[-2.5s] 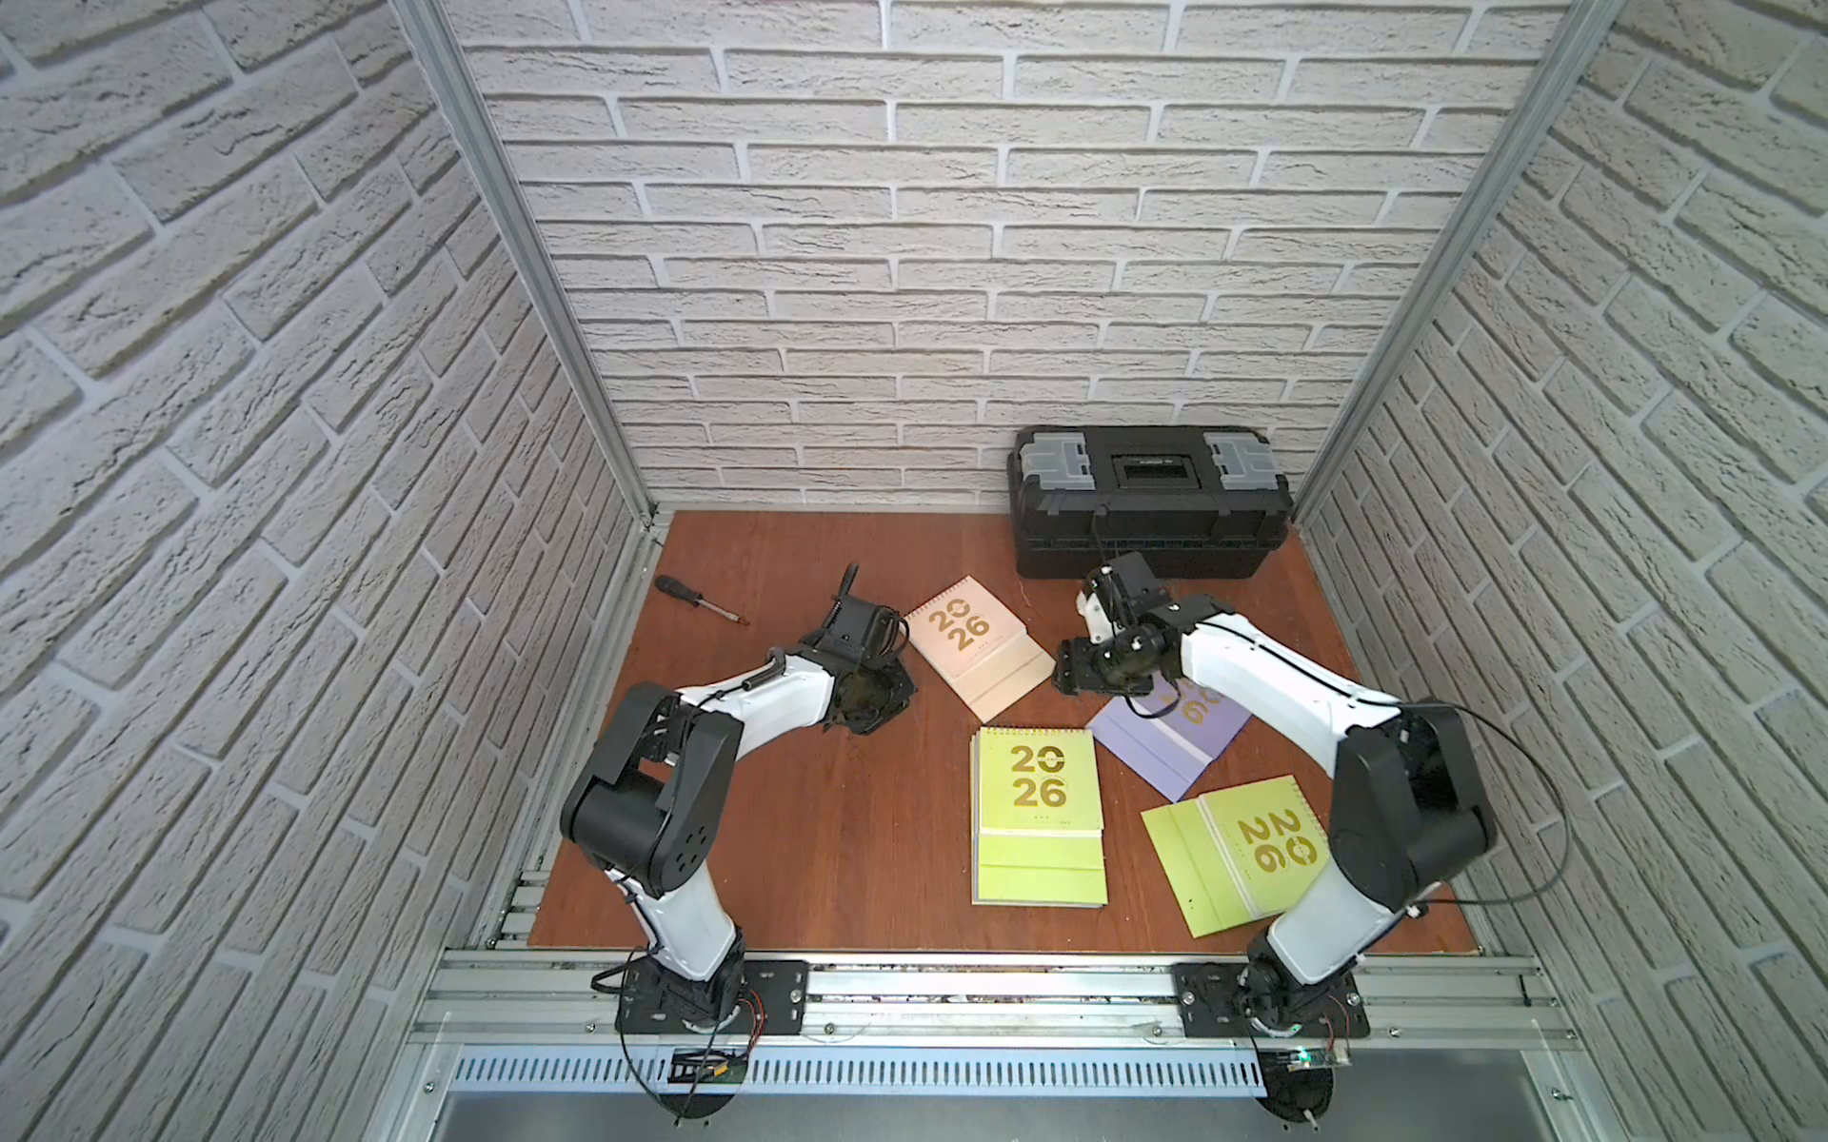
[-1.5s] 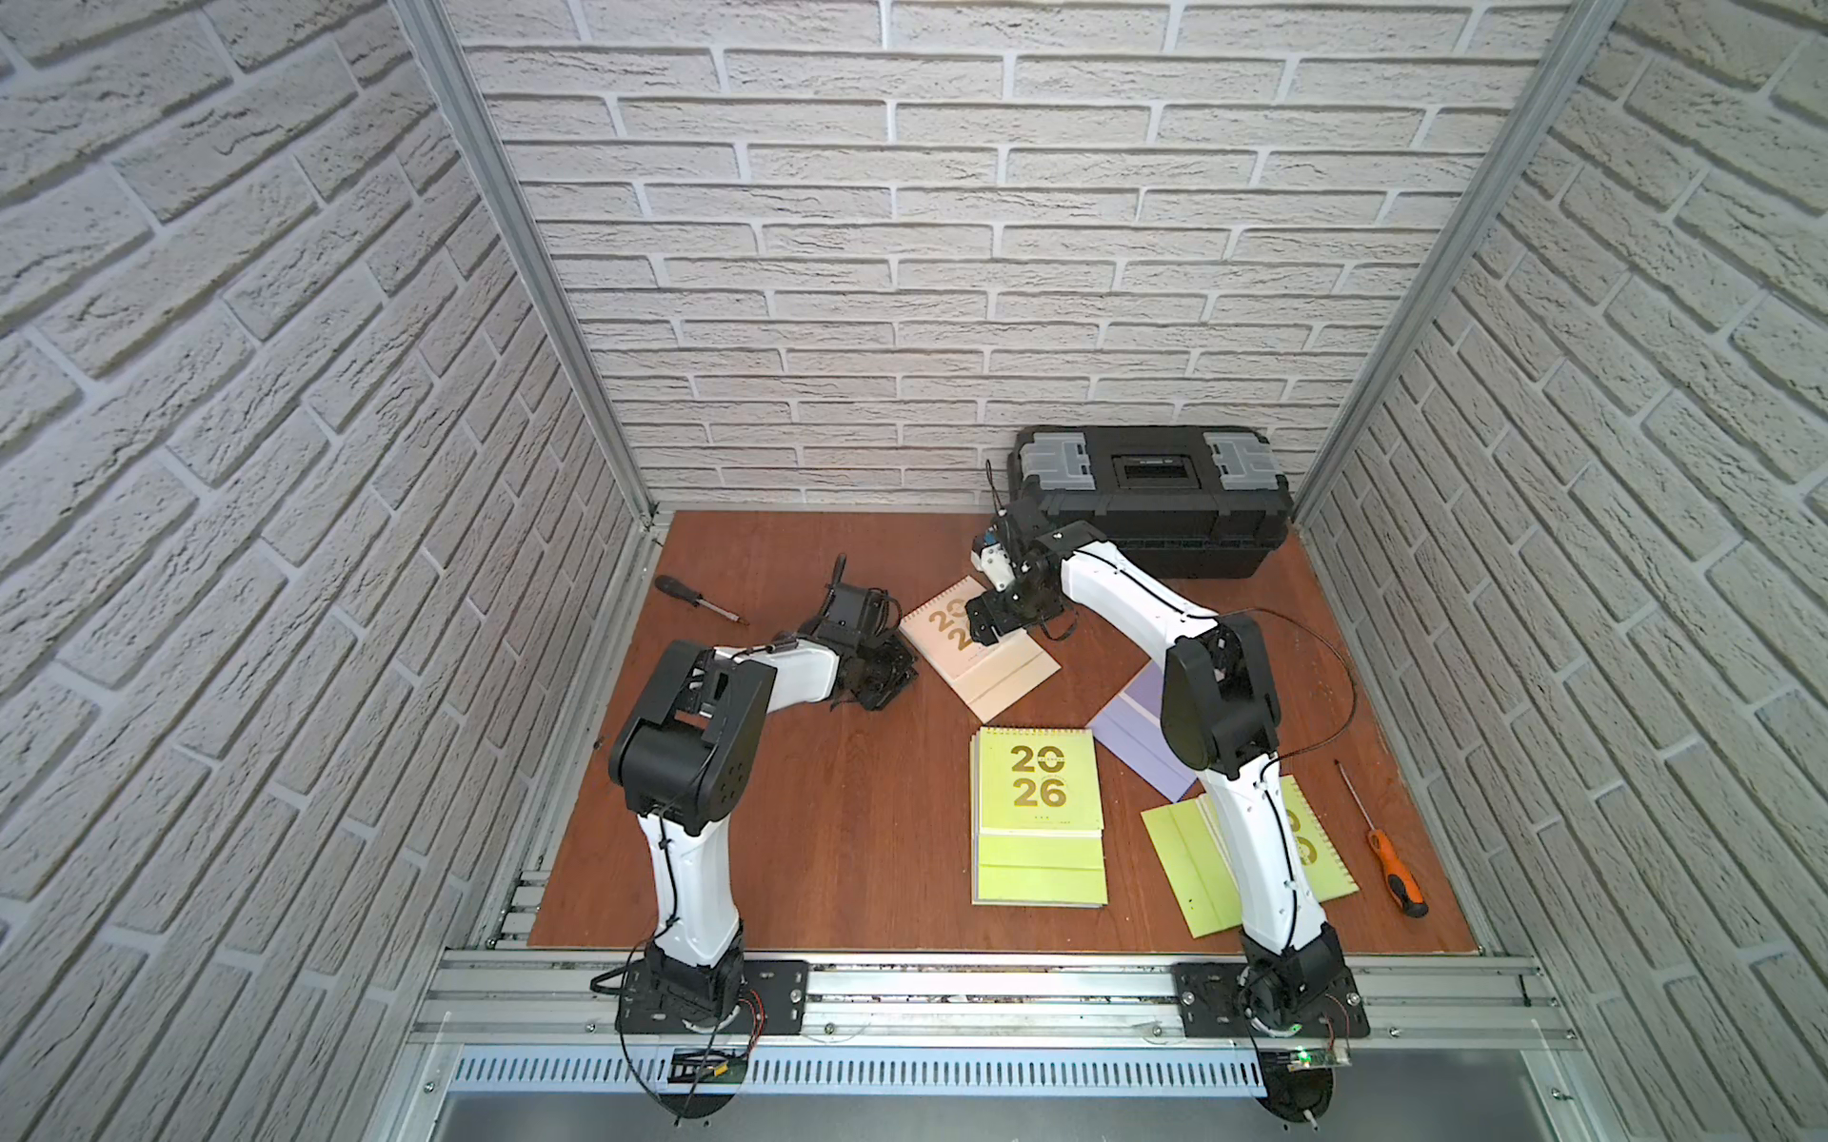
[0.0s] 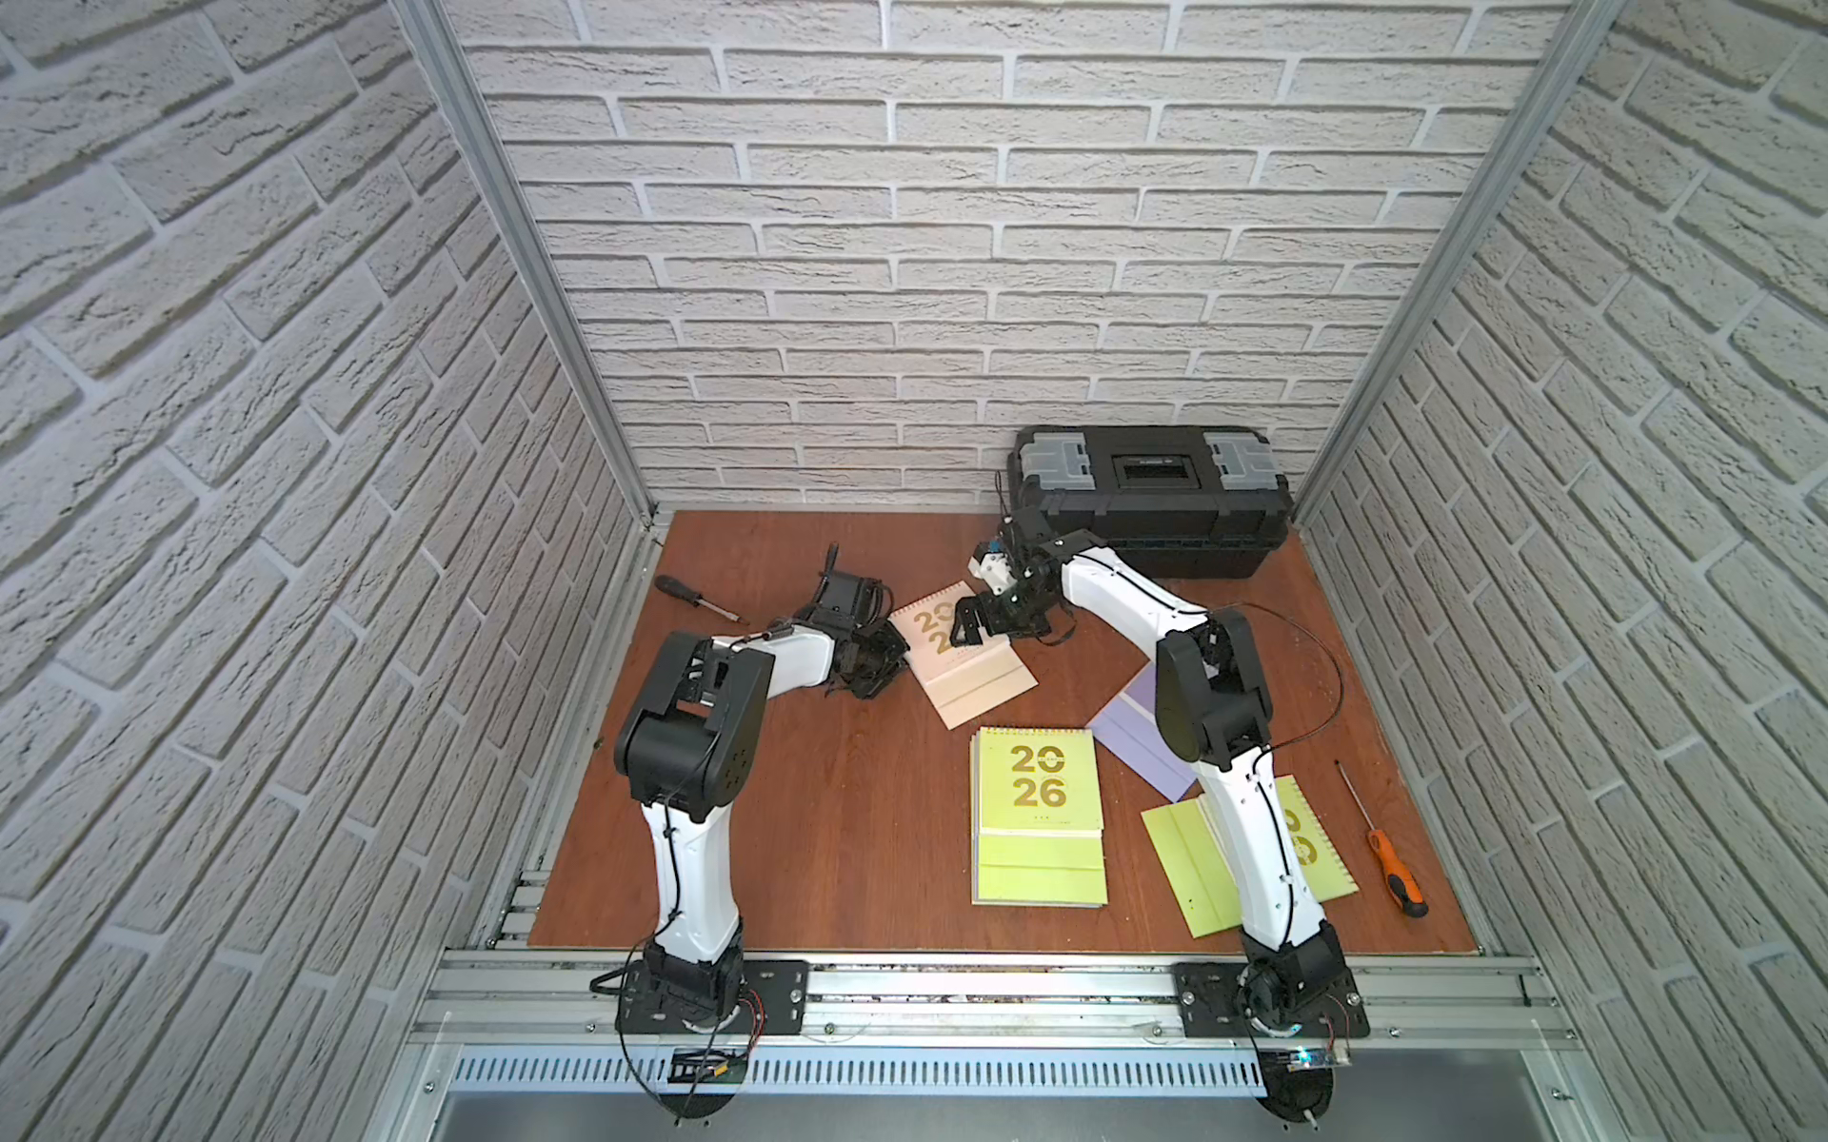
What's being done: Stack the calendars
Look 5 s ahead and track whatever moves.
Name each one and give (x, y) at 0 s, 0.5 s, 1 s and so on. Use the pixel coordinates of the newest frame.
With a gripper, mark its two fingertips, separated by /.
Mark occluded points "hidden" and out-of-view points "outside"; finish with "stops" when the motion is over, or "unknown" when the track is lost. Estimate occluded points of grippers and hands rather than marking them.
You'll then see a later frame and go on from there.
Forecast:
pink 2026 calendar: (963, 654) (946, 657) (934, 659) (920, 656) (913, 654) (920, 657) (920, 654) (923, 654) (934, 640) (963, 654) (1011, 694)
robot's left gripper: (906, 666)/(907, 665) (893, 661)/(894, 661) (882, 656)/(883, 655) (870, 656)/(870, 656) (865, 661)/(865, 661) (870, 667)/(871, 666) (871, 670)/(871, 669) (868, 664)/(868, 663) (858, 650)/(859, 649) (876, 662)/(877, 662) (904, 682)/(905, 681)
robot's right gripper: (954, 640)/(1003, 636) (947, 643)/(993, 649) (943, 639)/(980, 657) (944, 633)/(966, 654) (938, 623)/(950, 642) (932, 637)/(941, 649) (940, 640)/(945, 644) (944, 639)/(947, 642) (957, 625)/(961, 628) (991, 641)/(995, 644) (1040, 682)/(1044, 684)

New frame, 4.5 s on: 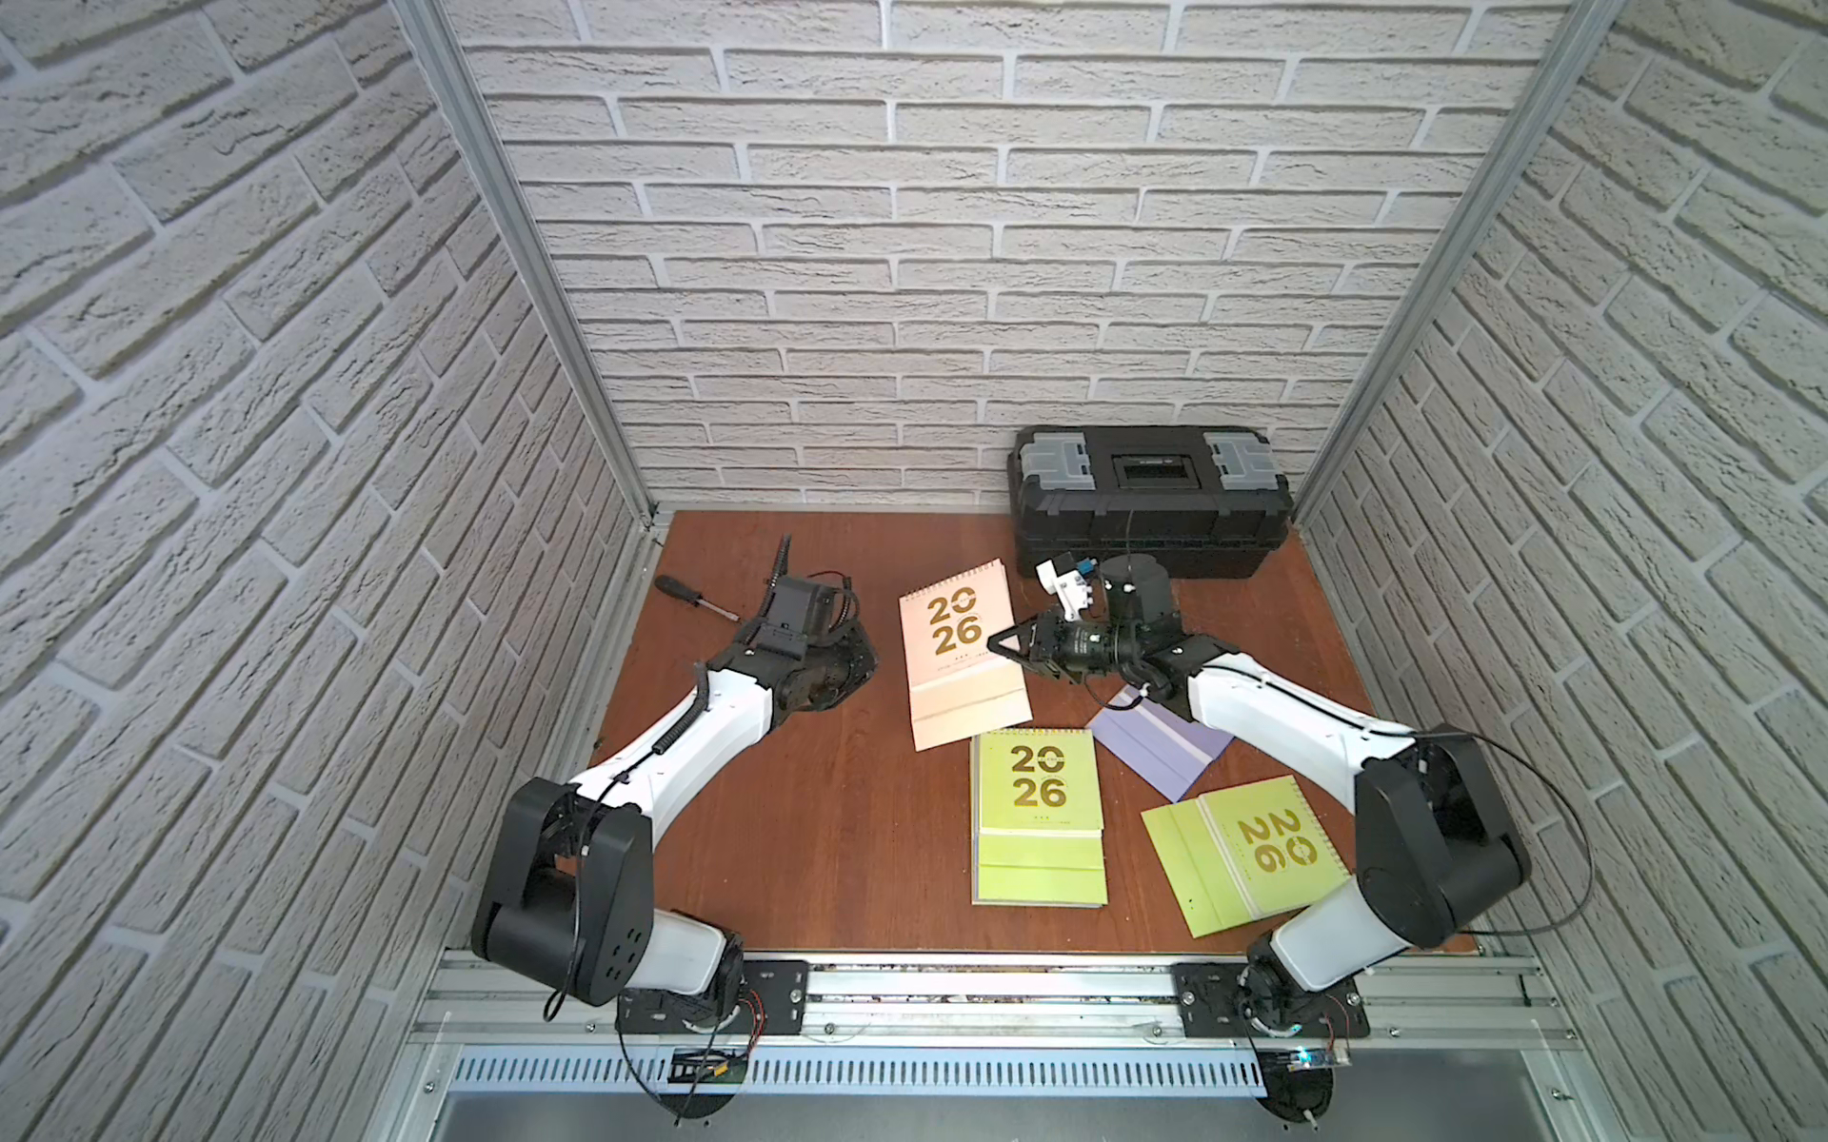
pink 2026 calendar: (963, 654) (1011, 694) (1037, 742) (1048, 776) (1048, 787) (1044, 792) (1043, 794) (1043, 795) (1041, 806) stops
robot's left gripper: (876, 662)/(877, 662) (904, 682)/(905, 681) (916, 705)/(917, 705) (946, 725)/(947, 724) (955, 730)/(956, 729) (959, 736)/(960, 736) (962, 737)/(963, 737) (963, 739)/(964, 739) (963, 740)/(964, 739) (962, 744)/(962, 744) (962, 775)/(963, 774)
robot's right gripper: (991, 641)/(995, 644) (1040, 682)/(1044, 684) (1066, 735)/(1070, 737) (1079, 770)/(1083, 773) (1077, 779)/(1080, 782) (1074, 782)/(1078, 785) (1071, 787)/(1074, 791) (1073, 790)/(1076, 793) (1077, 802)/(1087, 811) (1079, 804)/(1094, 815) (1093, 782)/(1120, 794)

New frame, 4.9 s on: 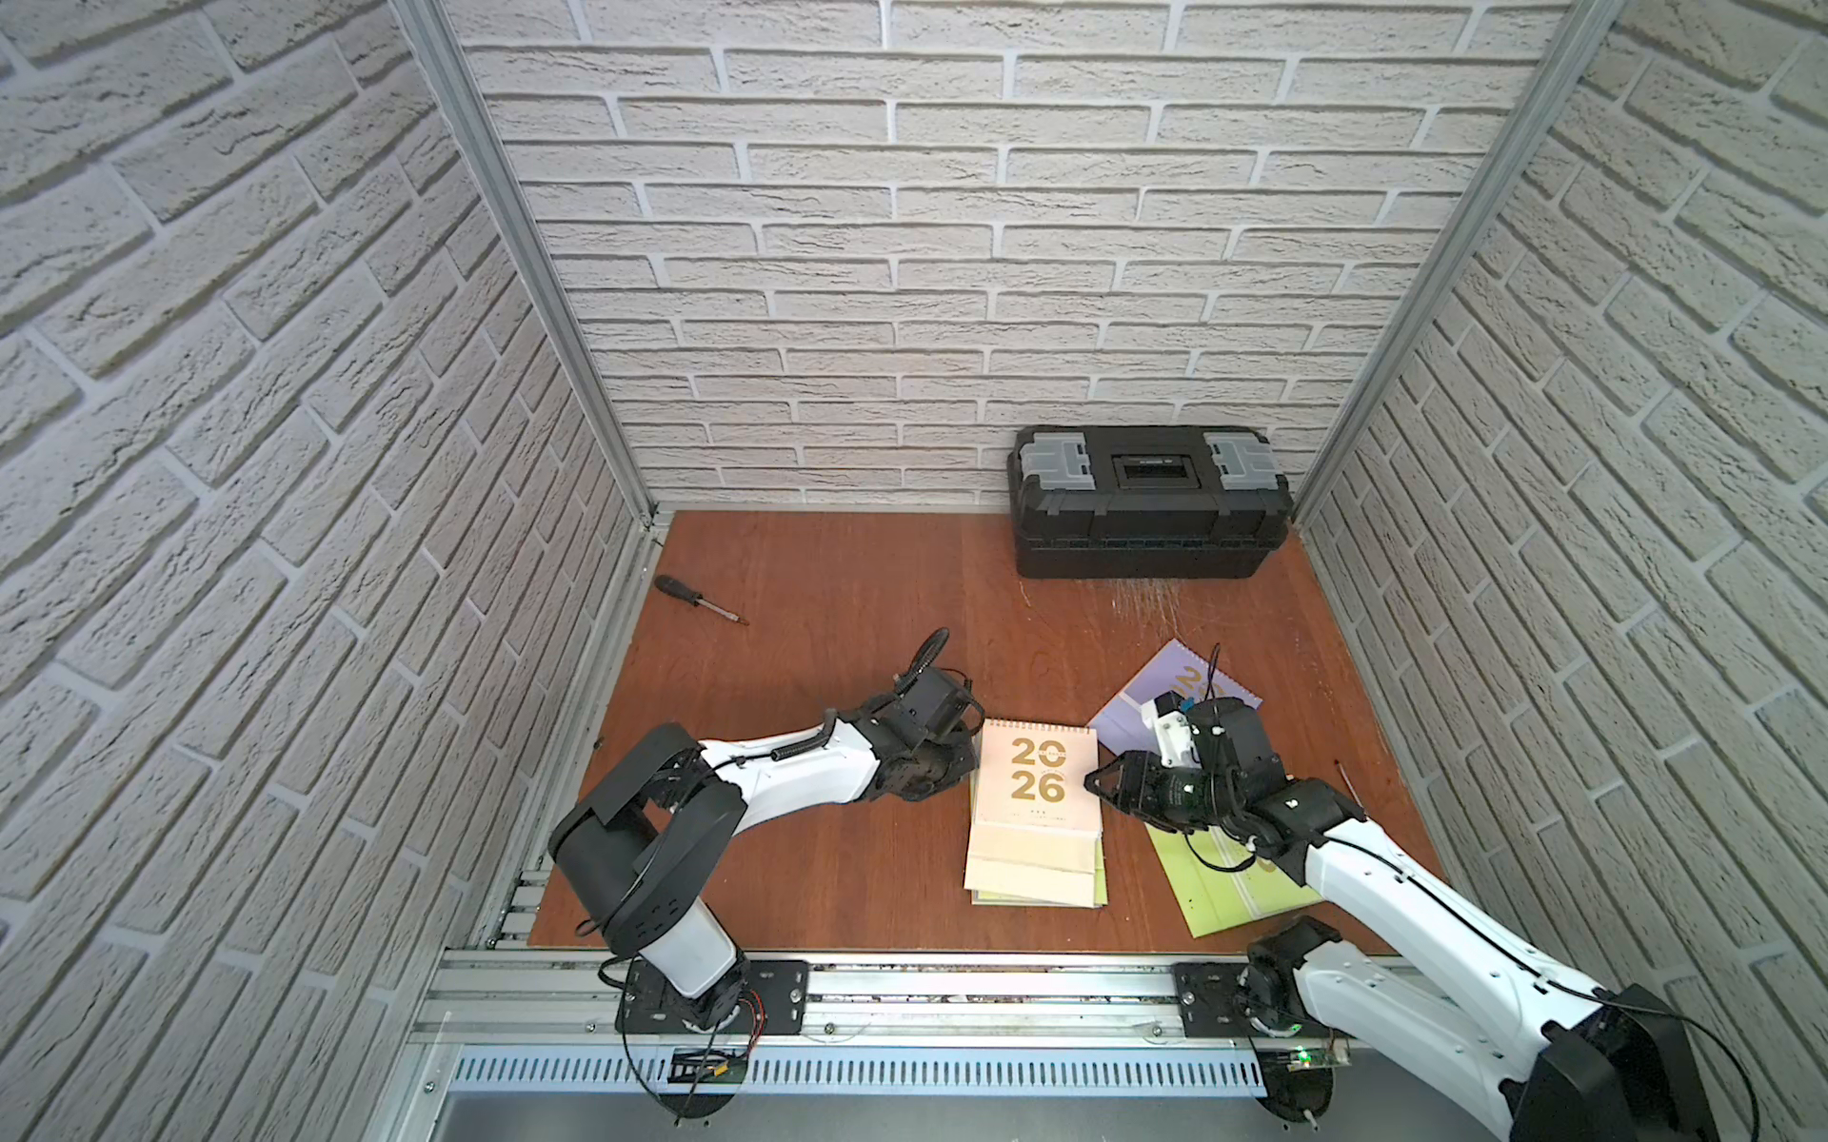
robot's left gripper: (963, 767)/(964, 766) (961, 800)/(962, 800) (967, 811)/(969, 811) (972, 817)/(974, 817) (973, 818)/(974, 817) (974, 817)/(976, 817) (978, 813)/(979, 812) (971, 792)/(972, 792) (1009, 730)/(1010, 730) (1090, 699)/(1091, 699) (1150, 703)/(1151, 703)
robot's right gripper: (1087, 782)/(1112, 794) (1115, 796)/(1148, 807) (1118, 809)/(1151, 819) (1110, 808)/(1142, 818) (1106, 807)/(1139, 817) (1107, 807)/(1139, 817) (1111, 809)/(1143, 819) (1127, 805)/(1164, 816) (1172, 761)/(1235, 801) (1266, 775)/(1320, 846) (1288, 810)/(1325, 890)

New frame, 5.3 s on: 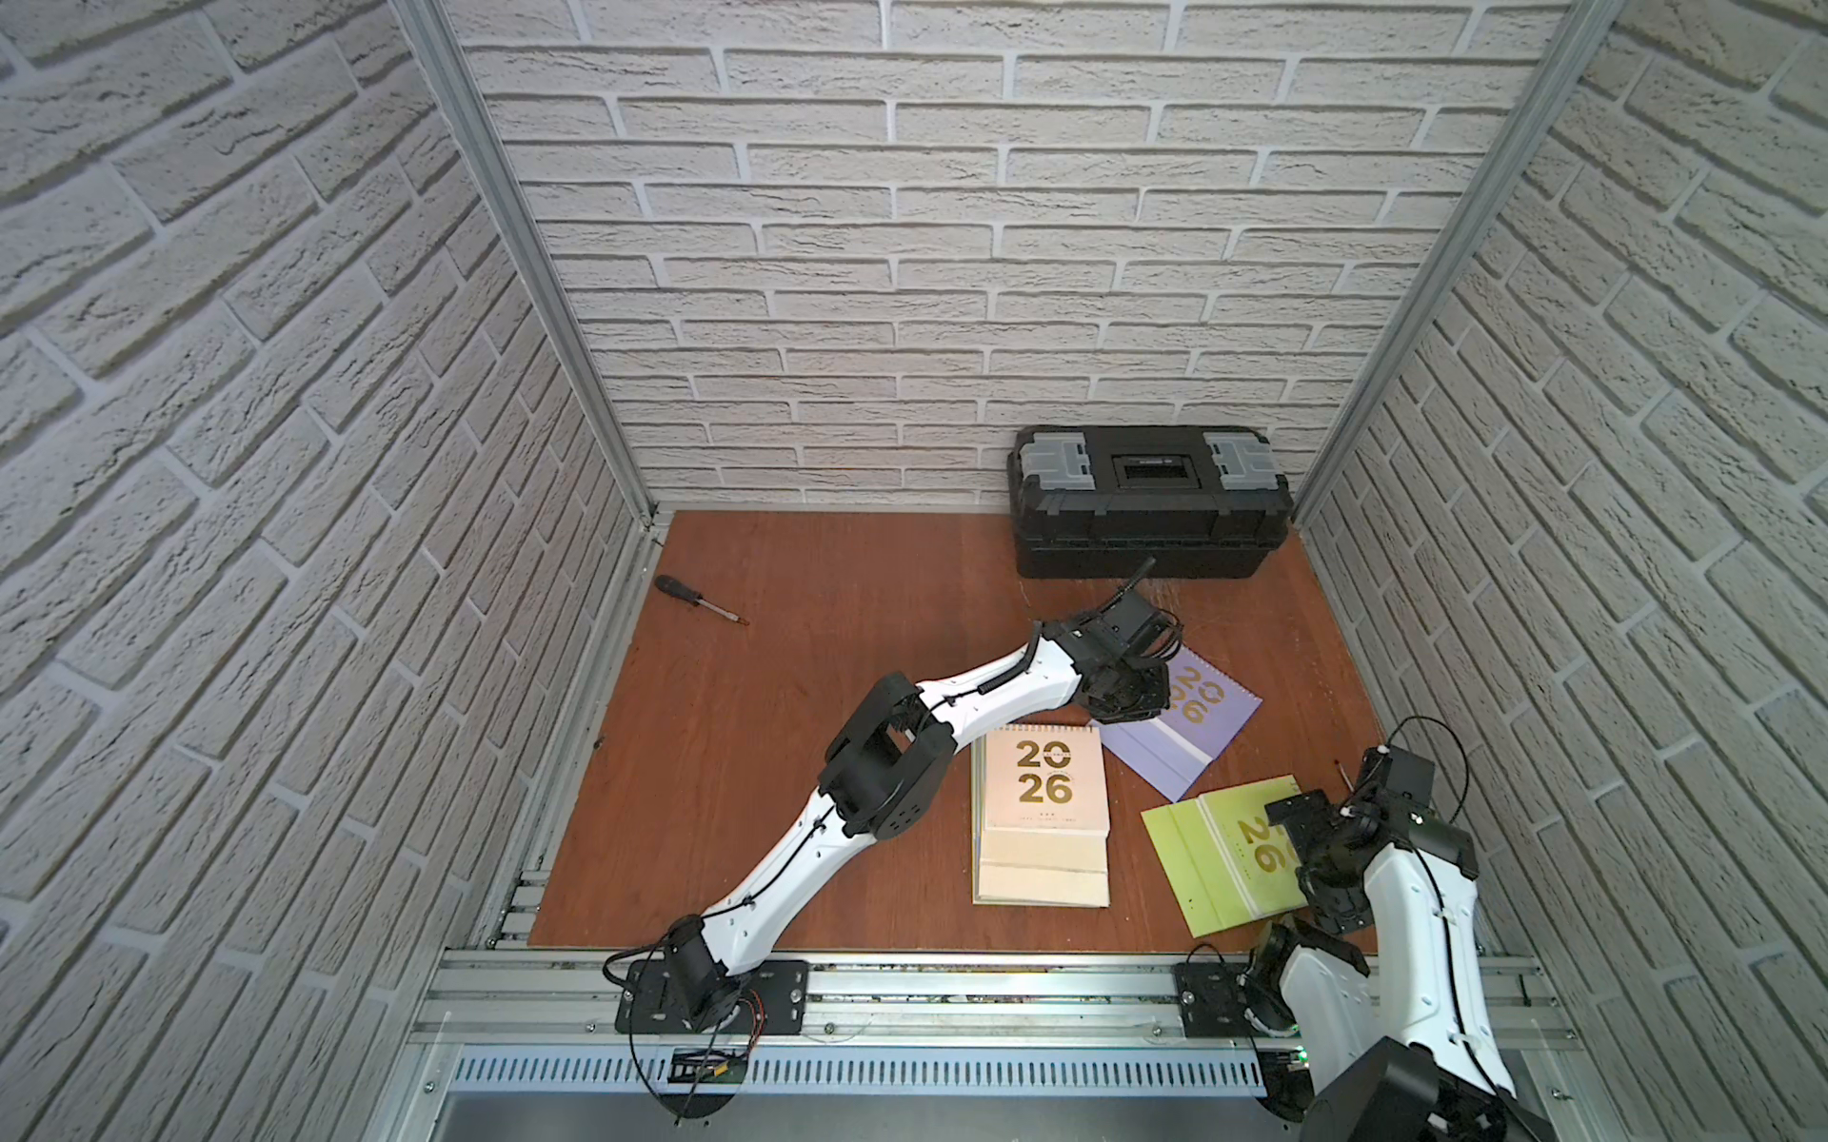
yellow-green 2026 calendar: (1240, 854) (1240, 854) (1240, 854) (1240, 854) (1236, 849) (1229, 838) (1217, 819) (1212, 805) (1216, 795) (1221, 790) (1226, 779)
robot's left gripper: (1164, 714)/(1165, 713) (1182, 727)/(1183, 727) (1193, 744)/(1194, 744) (1211, 773)/(1212, 773) (1212, 786)/(1213, 786) (1207, 781)/(1208, 781) (1200, 764)/(1201, 764) (1193, 751)/(1194, 751) (1195, 765)/(1196, 765) (1188, 765)/(1189, 765) (1179, 750)/(1180, 749)
robot's right gripper: (1277, 827)/(1313, 907) (1271, 834)/(1305, 914) (1265, 835)/(1298, 914) (1264, 835)/(1297, 914) (1263, 835)/(1296, 913) (1253, 809)/(1282, 885) (1239, 794)/(1260, 868) (1242, 762)/(1255, 834) (1244, 750)/(1252, 796) (1252, 774)/(1256, 789) (1259, 768)/(1262, 777)

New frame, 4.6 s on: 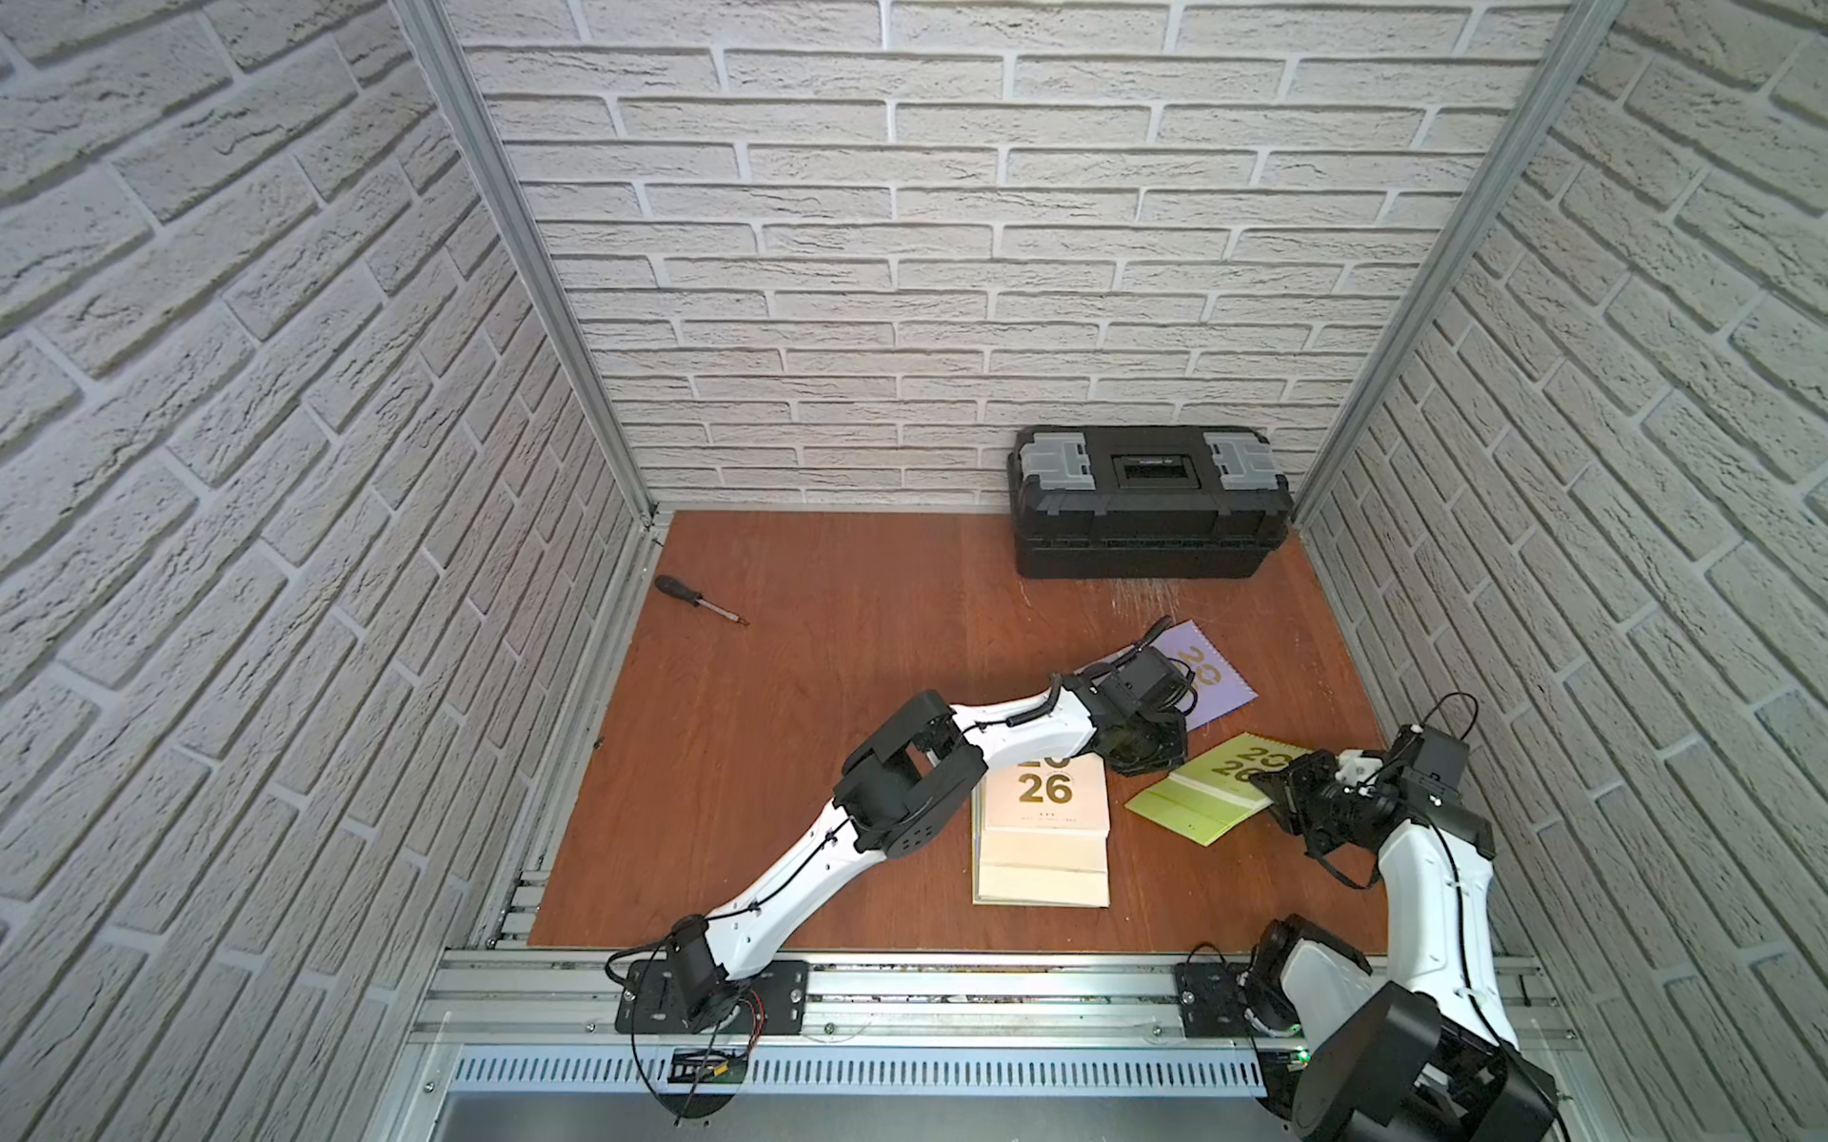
yellow-green 2026 calendar: (1220, 788) (1228, 777) (1223, 753) (1200, 727) (1144, 731) (1103, 759) (1075, 786) (1060, 802) (1052, 801) stops
robot's left gripper: (1186, 765)/(1187, 764) (1180, 739)/(1181, 738) (1150, 696)/(1151, 696) (1099, 678)/(1100, 677) (1049, 666)/(1050, 665) (992, 689)/(993, 689) (964, 725)/(965, 725) (954, 752)/(955, 752) (956, 761)/(957, 761) stops
robot's right gripper: (1252, 778)/(1255, 788) (1261, 765)/(1264, 773) (1251, 737)/(1255, 744) (1227, 709)/(1230, 714) (1166, 709)/(1169, 713) (1122, 739)/(1124, 742) (1097, 765)/(1099, 767) (1080, 783)/(1082, 785) (1070, 781)/(1073, 783) stops

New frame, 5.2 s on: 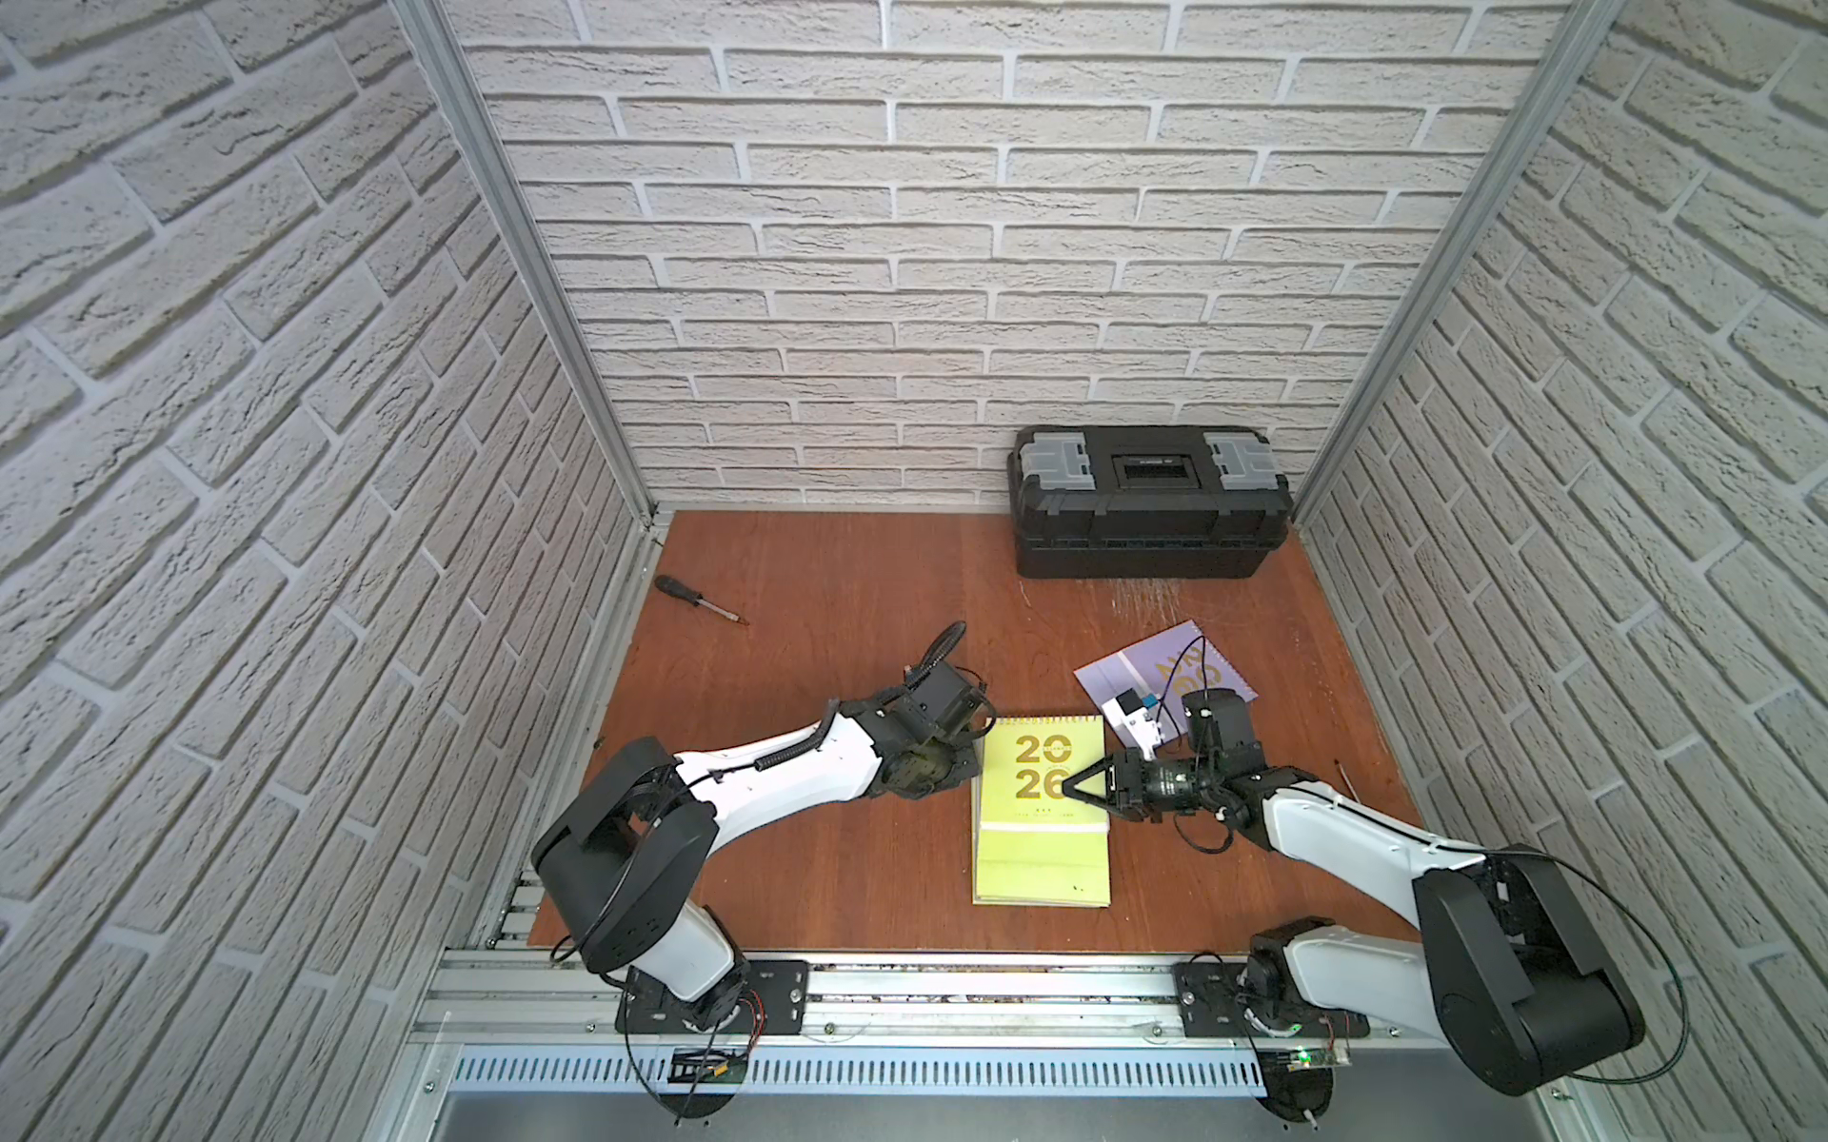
robot's left gripper: (960, 767)/(961, 767) (959, 771)/(960, 771) (967, 787)/(969, 786) (975, 791)/(976, 791) (979, 794)/(980, 794) (978, 784)/(979, 784) (975, 700)/(976, 699) (1017, 659)/(1018, 659) (1050, 643)/(1051, 642) (1076, 632)/(1077, 632) (1091, 636)/(1092, 635)
robot's right gripper: (1063, 789)/(1069, 794) (1064, 789)/(1076, 797) (1079, 782)/(1098, 790) (1093, 777)/(1116, 784) (1097, 778)/(1121, 786) (1106, 768)/(1131, 778) (1151, 740)/(1182, 763) (1185, 719)/(1221, 758) (1204, 712)/(1236, 758) (1211, 700)/(1240, 748) (1210, 695)/(1238, 745)

